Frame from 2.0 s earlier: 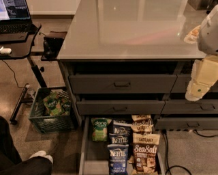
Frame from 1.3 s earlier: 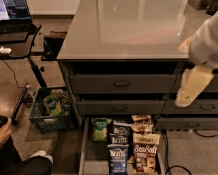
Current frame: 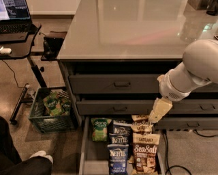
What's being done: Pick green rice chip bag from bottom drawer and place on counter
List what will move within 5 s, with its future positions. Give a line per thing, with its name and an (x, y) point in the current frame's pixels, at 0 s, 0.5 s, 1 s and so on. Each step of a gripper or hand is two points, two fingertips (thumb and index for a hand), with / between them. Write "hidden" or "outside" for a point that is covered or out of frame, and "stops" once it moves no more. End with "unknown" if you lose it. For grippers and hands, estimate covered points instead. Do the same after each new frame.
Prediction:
black handheld controller: hidden hidden (5, 121) (1, 120) hidden hidden hidden hidden hidden hidden hidden
robot gripper: (152, 121)/(158, 79) (143, 127)/(152, 87) (133, 133)/(144, 99) (128, 135)/(139, 104) (126, 136)/(136, 106) (123, 137)/(131, 108) (120, 138)/(123, 108) (118, 139)/(120, 110) (111, 144)/(115, 115) (107, 145)/(110, 117) (104, 145)/(106, 117)
human hand: outside (1, 121)/(6, 115) (3, 126)/(15, 117) (1, 125)/(8, 118) outside (0, 126)/(1, 121) outside outside outside outside outside

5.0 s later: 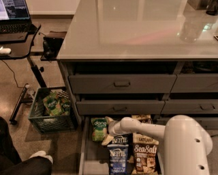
robot gripper: (104, 145)/(106, 117) (102, 143)/(104, 117) (101, 143)/(103, 117) (99, 143)/(102, 118) (97, 143)/(101, 120) (96, 143)/(101, 120) (96, 144)/(100, 121) (95, 143)/(100, 122) (95, 141)/(99, 124) (95, 140)/(98, 126) (95, 140)/(98, 126)

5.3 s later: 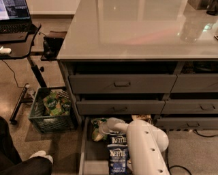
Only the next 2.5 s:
green rice chip bag: (99, 130) (97, 131) (94, 132) (92, 133) (93, 135) (93, 137)
robot gripper: (95, 140)/(98, 126) (92, 139)/(94, 128) (88, 137)/(90, 129) (86, 136)/(86, 131) (85, 137)/(86, 133) (85, 138)/(86, 135)

